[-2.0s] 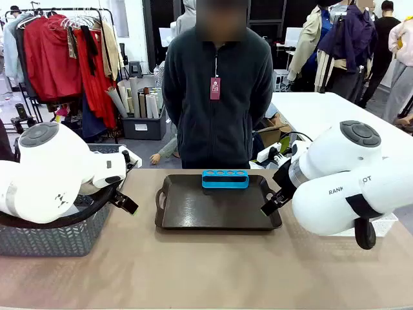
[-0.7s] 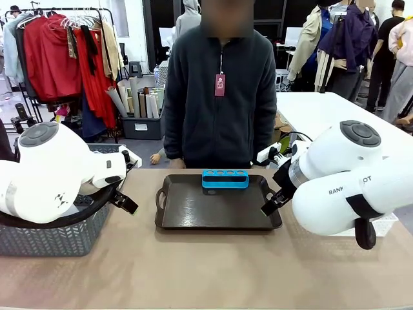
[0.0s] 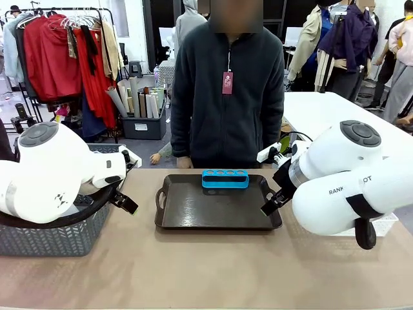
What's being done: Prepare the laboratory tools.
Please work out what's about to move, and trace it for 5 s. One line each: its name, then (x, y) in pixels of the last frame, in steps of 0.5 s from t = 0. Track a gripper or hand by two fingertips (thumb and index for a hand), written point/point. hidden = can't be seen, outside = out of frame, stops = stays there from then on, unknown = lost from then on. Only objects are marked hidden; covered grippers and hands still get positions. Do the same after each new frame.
hand on the right: (262, 176)/(266, 184) outside outside (260, 176)/(264, 184) (260, 176)/(264, 184) (260, 176)/(264, 184) outside (265, 178)/(268, 186) (264, 178)/(268, 186) (265, 178)/(268, 186) (268, 169)/(275, 175)
robot's left gripper: (134, 213)/(113, 200) (140, 210)/(122, 194) (143, 192)/(128, 171) (138, 186)/(125, 164) (140, 188)/(127, 166) (143, 196)/(133, 173) (139, 171)/(134, 155) (134, 143)/(127, 130) (135, 121)/(127, 106) (131, 109)/(122, 94) (132, 109)/(123, 94)
robot's right gripper: (277, 192)/(257, 206) (268, 196)/(248, 210) (263, 182)/(245, 195) (266, 167)/(248, 181) (266, 170)/(248, 184) (265, 166)/(248, 179) (272, 151)/(259, 163) (294, 121)/(284, 132) (309, 93)/(298, 104) (311, 90)/(300, 100) (311, 90)/(299, 101)

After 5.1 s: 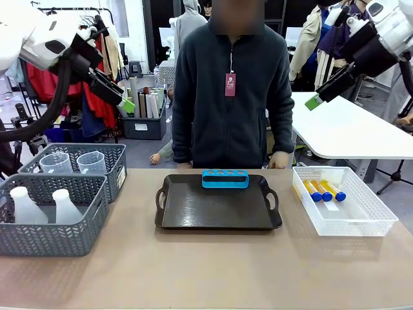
yellow test tube with blue cap: (321, 191) (321, 191) (323, 191) (315, 174) (294, 132) (272, 91) (249, 52) (230, 14) (227, 2) (225, 1) (228, 22)
hand on the right: (269, 167)/(276, 173) (302, 170)/(311, 172) (322, 185)/(334, 189) (313, 172)/(327, 178) (294, 123)/(304, 128) (273, 80)/(277, 82) (253, 40)/(248, 39) (236, 6)/(225, 3) (234, 0)/(227, 0) (233, 0)/(225, 0) (234, 12)/(224, 9)
robot's left gripper: (132, 109)/(123, 94) (132, 109)/(123, 94) (130, 115)/(122, 101) (98, 118)/(88, 104) (50, 137)/(37, 119) (46, 143)/(32, 126) (43, 148)/(29, 132) (30, 174)/(8, 163) (30, 190)/(4, 183) (37, 197)/(8, 193) (32, 200)/(6, 196)

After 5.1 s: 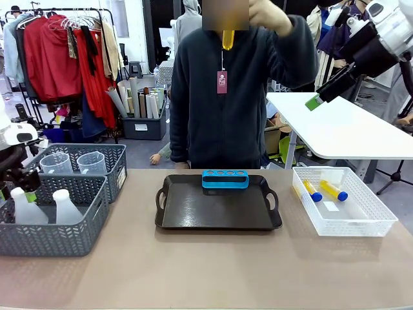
translucent white conical flask: (28, 211) (29, 208) (30, 205) (23, 158) (26, 114) (35, 86) (35, 87) (73, 93) (140, 112) (178, 125) (192, 130)
yellow test tube with blue cap: (229, 28) (237, 84) (244, 140) (242, 165) (241, 172) stops
yellow test tube with blue cap: (312, 191) (312, 191) (312, 191) (312, 191) (312, 191) (312, 191) (312, 191) (314, 178) (280, 127) (245, 76) (225, 38)
hand on the right: (235, 15)/(224, 11) (241, 72)/(234, 73) (247, 129)/(245, 135) (243, 154)/(244, 162) (252, 157)/(256, 162) (276, 158)/(285, 161) (312, 191)/(325, 195) (312, 179)/(327, 180) (277, 120)/(290, 123) (244, 65)/(248, 67) (230, 28)/(219, 24)
robot's left gripper: (31, 201)/(8, 198) (27, 201)/(15, 199) (26, 196)/(14, 194) (16, 153)/(3, 150) (17, 78)/(5, 75) (21, 67)/(11, 64) (20, 67)/(10, 64) (62, 72)/(54, 69) (134, 95)/(128, 92) (182, 114)/(178, 108) (183, 115)/(179, 109)

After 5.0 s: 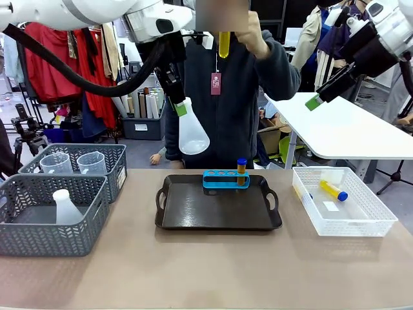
translucent white conical flask: (192, 130) (211, 137) (225, 150) (233, 168) (240, 187) (240, 197) (240, 201) stops
yellow test tube with blue cap: (225, 38) (221, 20) (220, 9) (220, 7) (221, 6) (215, 24) (212, 39) hidden hidden hidden (231, 170)
hand on the right: (230, 28)/(219, 24) (227, 12)/(217, 9) (226, 2)/(216, 0) (227, 1)/(216, 0) (227, 0)/(217, 0) (221, 13)/(211, 12) (219, 44)/(210, 45) (227, 96)/(219, 98) (235, 138)/(230, 143) (231, 147)/(230, 154) (230, 153)/(232, 161)
robot's left gripper: (183, 115)/(179, 109) (199, 120)/(196, 113) (224, 144)/(223, 137) (236, 166)/(235, 158) (236, 178)/(237, 171) (236, 188)/(237, 180) (237, 190)/(238, 183) (237, 192)/(238, 180) (237, 186)/(238, 168) (225, 165)/(223, 148) (187, 130)/(177, 116)

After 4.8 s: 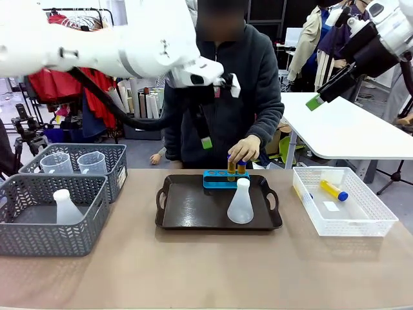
yellow test tube with blue cap: (302, 193) (302, 193) (302, 193) (307, 193) (313, 170) (256, 103) (225, 69) (220, 49) (219, 33) (219, 15) (219, 1)
hand on the right: (229, 152)/(230, 161) (240, 155)/(244, 161) (290, 162)/(298, 167) (305, 181)/(318, 187) (308, 170)/(325, 172) (256, 94)/(257, 99) (226, 58)/(220, 53) (223, 38)/(216, 31) (225, 23)/(216, 17) (229, 10)/(220, 7) (232, 0)/(223, 0)
robot's left gripper: (205, 145)/(200, 129) (156, 121)/(140, 110) (134, 121)/(114, 111) (140, 123)/(120, 113) (121, 140)/(100, 132) (116, 151)/(92, 147) (103, 164)/(77, 163) (101, 174)/(75, 175) (101, 175)/(76, 176) (98, 178)/(78, 178) (92, 180)/(84, 180)

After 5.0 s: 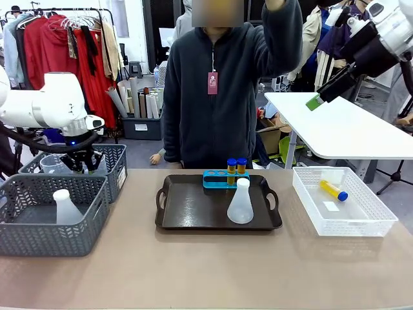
clear plastic measuring cup: (92, 169) (94, 169) (94, 169) (94, 167) (92, 131) (91, 95) (95, 66) (97, 64) (121, 57) (159, 71) (180, 92)
yellow test tube with blue cap: (219, 1) (219, 1) (222, 23) (221, 119) (221, 139) (221, 160) (221, 172) stops
yellow test tube with blue cap: (334, 190) (334, 190) (334, 190) (334, 190) (334, 190) (334, 190) (334, 190) (334, 190) (332, 189) (315, 161) (290, 131)
hand on the left: (181, 177)/(177, 185) (181, 177)/(177, 185) (182, 177)/(177, 185) (182, 176)/(177, 183) (181, 175)/(177, 183) (180, 175)/(176, 182) (181, 176)/(176, 183) (186, 175)/(181, 183) (192, 173)/(188, 181) stops
hand on the right: (232, 0)/(223, 0) (233, 0)/(224, 0) (225, 8)/(214, 6) (223, 106)/(216, 100) (225, 123)/(221, 121) (226, 140)/(226, 142) (254, 149)/(258, 150) (316, 177)/(330, 178) (330, 189)/(345, 193) (311, 161)/(325, 161) (285, 125)/(297, 127)
robot's left gripper: (92, 180)/(84, 180) (90, 180)/(86, 180) (90, 180)/(86, 180) (90, 178)/(86, 178) (72, 143)/(68, 143) (70, 104)/(66, 103) (78, 72)/(75, 72) (79, 74)/(76, 73) (97, 67)/(96, 65) (139, 77)/(138, 75) (166, 115)/(166, 112)

